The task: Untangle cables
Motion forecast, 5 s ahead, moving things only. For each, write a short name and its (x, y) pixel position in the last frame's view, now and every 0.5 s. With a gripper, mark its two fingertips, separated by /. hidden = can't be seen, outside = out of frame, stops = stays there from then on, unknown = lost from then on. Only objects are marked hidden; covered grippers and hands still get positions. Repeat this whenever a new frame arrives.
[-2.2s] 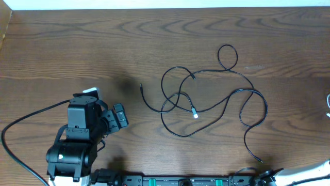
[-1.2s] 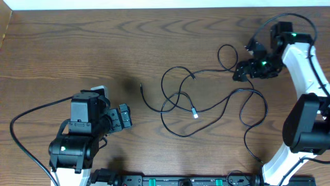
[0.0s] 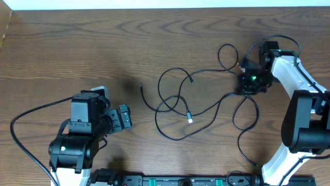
long black cable: (208, 99) (208, 99) (208, 99) (198, 95) (189, 92) (201, 95) (210, 98) (206, 99) (204, 100) (204, 103) (204, 104)
short black cable: (212, 108) (212, 108) (212, 108) (203, 101) (194, 94) (209, 94) (220, 93) (217, 93) (217, 95) (217, 99) (218, 100)
robot's left gripper: (102, 115)/(128, 110) (102, 115)/(128, 110) (102, 115)/(128, 110) (102, 115)/(128, 110) (102, 115)/(128, 110) (102, 115)/(128, 110) (119, 105)/(144, 107) (161, 107)/(174, 123) (181, 106)/(197, 121) (192, 105)/(207, 119) (204, 116)/(219, 133)
robot's right gripper: (235, 92)/(235, 92) (225, 80)/(238, 81) (230, 108)/(247, 104) (235, 101)/(240, 102) (215, 90)/(215, 90) (243, 44)/(243, 44) (260, 58)/(260, 58) (240, 68)/(240, 68) (240, 74)/(240, 74) (240, 78)/(240, 78) (240, 78)/(240, 78)

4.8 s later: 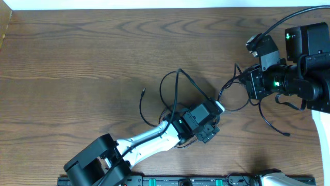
long black cable: (204, 104) (203, 104) (192, 105) (181, 106) (171, 108) (164, 111) (165, 108) (175, 104) (170, 105) (165, 108) (167, 109)
short black cable: (218, 100) (218, 101) (196, 103) (174, 106) (158, 109) (152, 111) (154, 108) (162, 105) (161, 102) (159, 99) (159, 99)
robot's left gripper: (201, 113)/(215, 129) (210, 118)/(224, 134) (211, 128)/(213, 130) (181, 93)/(182, 94) (143, 94)/(144, 95) (151, 93)/(152, 93) (158, 95)/(159, 96) (159, 98)/(160, 99) (152, 84)/(153, 84) (146, 71)/(147, 71) (148, 78)/(150, 79)
robot's right gripper: (240, 78)/(240, 78) (240, 78)/(240, 78) (243, 79)/(243, 79) (247, 75)/(255, 73) (219, 91)/(243, 83) (187, 104)/(197, 91) (188, 98)/(188, 98) (258, 91)/(258, 91) (222, 95)/(234, 95) (185, 110)/(195, 100) (166, 99)/(176, 89)

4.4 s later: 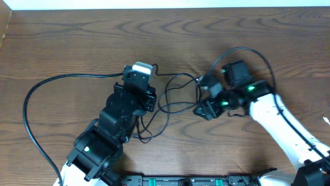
long black cable: (165, 107) (166, 109) (168, 110) (169, 111) (170, 109) (171, 107) (171, 107) (184, 108) (211, 101) (254, 105) (252, 108)
short black cable: (159, 99) (159, 99) (160, 99) (160, 99) (160, 100) (161, 100) (161, 100) (164, 97) (173, 92) (161, 98) (131, 115)
robot's left gripper: (147, 70)/(148, 71) (145, 76)/(147, 76) (151, 80)/(152, 81) (155, 79)/(156, 79) (155, 78)/(156, 79) (155, 77)/(156, 78) (155, 77)/(156, 77) (144, 76)/(145, 76) (120, 76)/(121, 76) (89, 92)/(91, 92) (74, 104)/(75, 103)
robot's right gripper: (193, 111)/(203, 102) (169, 101)/(179, 90) (159, 106)/(168, 97) (154, 112)/(161, 102) (142, 113)/(147, 104) (141, 102)/(147, 96) (145, 99)/(145, 99) (183, 103)/(183, 103) (246, 81)/(246, 81) (322, 83)/(322, 83) (324, 83)/(324, 83)

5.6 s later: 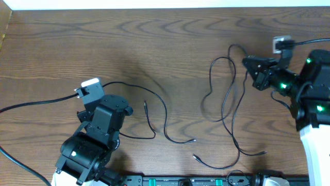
long black cable: (228, 107) (225, 118) (225, 120) (223, 120) (223, 119) (223, 119) (219, 119) (216, 121) (217, 113) (295, 81) (317, 85)
robot's left gripper: (98, 96)/(99, 96) (100, 96)/(102, 95) (101, 94)/(102, 94) (103, 94)/(104, 94) (104, 94)/(105, 93) (104, 94)/(105, 93) (104, 94)/(105, 93) (104, 94)/(105, 93) (104, 94)/(105, 93) (104, 94)/(105, 93) (108, 94)/(109, 94)
robot's right gripper: (242, 61)/(242, 61) (243, 93)/(243, 93) (239, 100)/(239, 100) (229, 97)/(230, 97) (218, 101)/(234, 100) (219, 102)/(234, 101) (218, 103)/(226, 104) (219, 104)/(219, 104) (224, 91)/(224, 91) outside outside

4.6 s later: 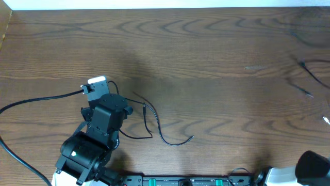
long black cable: (317, 72) (316, 89) (316, 106) (310, 120) (305, 121) (305, 121) (306, 121) (308, 119) (311, 111) (310, 99) (310, 98)
short black cable: (138, 117) (142, 117) (145, 118) (148, 119) (150, 121) (151, 123) stops
robot's left gripper: (104, 94)/(105, 93) (110, 94)/(111, 94) (115, 93)/(116, 93) (120, 93)/(121, 93) (124, 95)/(125, 95) (126, 99)/(127, 99) stops
robot's right gripper: outside outside outside outside (313, 65)/outside (281, 105)/(299, 124) (286, 114)/(286, 114) (294, 99)/(294, 99) outside (304, 65)/(325, 85) (284, 98)/(292, 104)

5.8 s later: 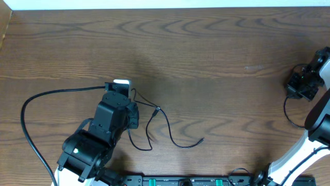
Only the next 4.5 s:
long black cable: (310, 96) (311, 92) (311, 87) (311, 84) stops
short black cable: (152, 123) (157, 118) (163, 112) (167, 107) (168, 105) (168, 106) (176, 85) (253, 31) hidden (320, 57)
robot's left gripper: (128, 100)/(129, 100) (130, 100)/(131, 100) (135, 95)/(136, 95) (160, 73)/(161, 74) (158, 74)/(159, 75) (158, 74)/(159, 75) (145, 70)/(171, 84) (138, 80)/(164, 91) (137, 82)/(163, 93) (136, 86)/(161, 97)
robot's right gripper: (289, 95)/(289, 95) outside (318, 63)/outside (220, 72)/(240, 70) (176, 92)/(182, 73) (159, 78)/(159, 78) (192, 62)/(192, 62) outside outside outside

